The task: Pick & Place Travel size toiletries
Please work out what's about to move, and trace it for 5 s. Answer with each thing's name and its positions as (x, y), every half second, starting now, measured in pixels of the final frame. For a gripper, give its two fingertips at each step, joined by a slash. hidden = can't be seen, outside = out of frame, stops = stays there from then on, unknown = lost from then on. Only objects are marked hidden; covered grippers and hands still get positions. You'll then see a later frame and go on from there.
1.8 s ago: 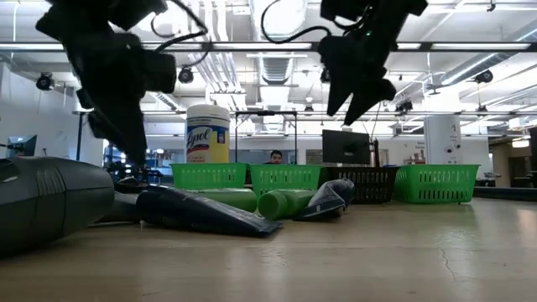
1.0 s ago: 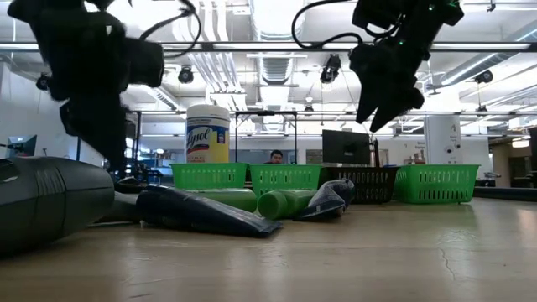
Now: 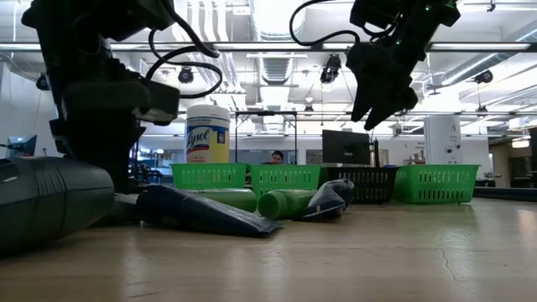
dark blue razor: hidden hidden hidden (198, 101) (256, 33) (274, 21) (293, 10) (298, 10) (296, 18) (292, 73) (287, 139)
robot's left gripper: (101, 225)/(108, 229) (91, 234)/(92, 241) (116, 205)/(116, 205) (211, 99)/(213, 97) (262, 33)/(262, 31) (270, 7)/(270, 4) (292, 7)/(293, 4) (299, 5)/(299, 2) (299, 19)/(300, 12) (276, 61)/(284, 40) (193, 81)/(206, 68)
robot's right gripper: (354, 122)/(365, 130) (356, 124)/(366, 130) (356, 122)/(367, 131) (344, 100)/(355, 113) (303, 28)/(308, 57) outside/(291, 31) outside/(291, 30) (290, 9)/(292, 30) (291, 23)/(291, 25) (286, 60)/(286, 62) (283, 151)/(286, 154)

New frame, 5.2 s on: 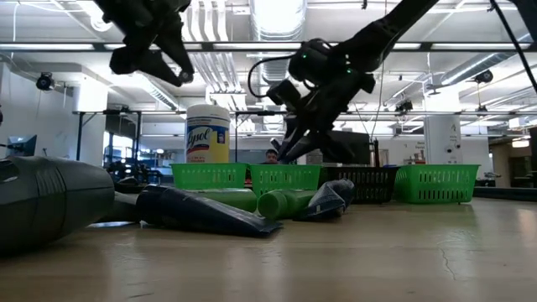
dark gray tube: (107, 207) (107, 207) (107, 207) (107, 207) (107, 207) (107, 206) (152, 160) (196, 114) (240, 68) (249, 70) (258, 72)
robot's left gripper: (179, 85)/(192, 73) (172, 96)/(184, 87) (134, 121)/(142, 107) (70, 152)/(80, 128) (48, 178)/(44, 169) (30, 202)/(13, 202) (29, 222)/(10, 231) (156, 107)/(158, 103) (233, 86)/(241, 83) (250, 81)/(258, 78) (251, 81)/(259, 78)
robot's right gripper: (278, 161)/(280, 163) (276, 167)/(286, 175) (281, 120)/(295, 137) (329, 109)/(337, 124) (363, 111)/(370, 127) (365, 116)/(372, 130) (362, 106)/(369, 126) (327, 57)/(336, 89) (282, 31)/(293, 74) (264, 34)/(274, 71) (262, 44)/(268, 66)

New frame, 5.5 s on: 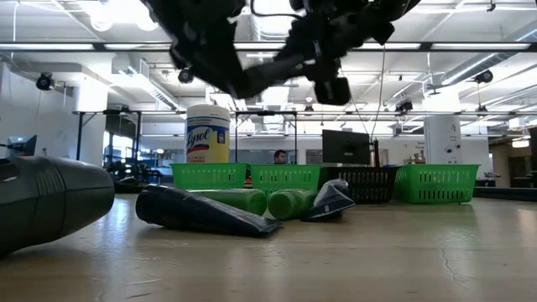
dark gray tube: (268, 75) (387, 124) (409, 145) (417, 165) stops
dark gray bottle: (44, 204) (44, 204) (44, 204) (44, 204) (44, 204) (40, 204) (25, 202) (25, 202) (37, 178) (55, 143) hidden
robot's left gripper: (234, 95)/(246, 90) (193, 114)/(206, 108) (189, 119)/(203, 117) (187, 122)/(199, 119) (121, 140)/(106, 116) (55, 173)/(92, 140) (2, 203)/(36, 200) outside outside (151, 98)/(180, 83) outside
robot's right gripper: (276, 62)/(281, 77) (389, 119)/(394, 121) (410, 145)/(418, 146) (403, 142)/(419, 147) (413, 138)/(434, 144) (415, 138)/(435, 145) (418, 139)/(432, 144) (417, 139)/(432, 144) (418, 139)/(431, 144) (386, 102)/(397, 119) outside/(331, 18)

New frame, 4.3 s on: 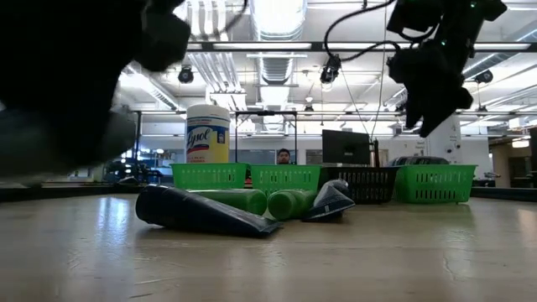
dark gray bottle: (55, 143) hidden hidden hidden hidden hidden (326, 0) (324, 4) (381, 63) (406, 120) (425, 133)
robot's left gripper: (63, 170)/(93, 160) outside outside outside outside outside outside (299, 4)/outside (287, 35)/(306, 3) (269, 47)/(291, 23) (266, 53)/(288, 30)
robot's right gripper: (409, 129)/(421, 137) (348, 37)/(354, 68) outside outside outside outside outside (309, 9)/(313, 13) (362, 71)/(367, 74) (409, 133)/(417, 138) (426, 139)/(434, 143)

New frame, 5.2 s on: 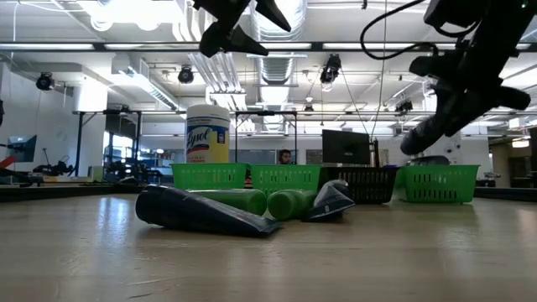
dark gray tube: (423, 167) (419, 170) (412, 170) stops
dark gray bottle: (434, 128) (452, 147) (447, 147) (446, 151) (449, 160) (448, 162) (446, 165) stops
robot's left gripper: (266, 53)/(288, 30) (266, 53)/(288, 30) (267, 52)/(288, 29) (267, 52)/(289, 28) (248, 74)/(271, 56) (248, 73)/(272, 54) (248, 73)/(272, 53) (166, 109)/(181, 92) outside/(35, 92) outside outside
robot's right gripper: (438, 134)/(446, 136) (468, 145)/(476, 147) (462, 146)/(471, 148) (457, 146)/(473, 150) (466, 140)/(491, 147) (473, 159)/(480, 161) (460, 153)/(461, 153) (431, 118)/(440, 126) (423, 109)/(437, 125) stops

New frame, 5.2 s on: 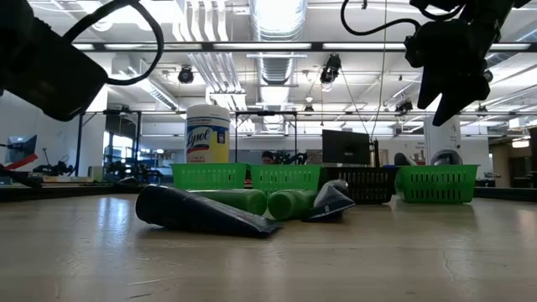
green bottle: hidden (3, 210) (91, 92) (187, 13) (217, 21) (223, 31) (226, 38) (226, 44) (225, 50) (210, 130) (215, 178)
robot's left gripper: outside outside (128, 95)/(146, 76) (188, 23)/outside (220, 36)/(226, 14) (226, 43)/(232, 23) (227, 45)/(233, 25) (227, 49)/(233, 29) (225, 58)/(232, 39) (194, 131)/(206, 120) (208, 153)/(229, 142)
robot's right gripper: (421, 109)/(435, 126) (419, 106)/(432, 123) (404, 81)/(417, 112) (386, 55)/(393, 91) (354, 46)/(360, 84) (349, 50)/(355, 85) (346, 51)/(354, 89) (345, 52)/(352, 87) (344, 53)/(352, 87) (344, 51)/(353, 89) (343, 56)/(352, 89)

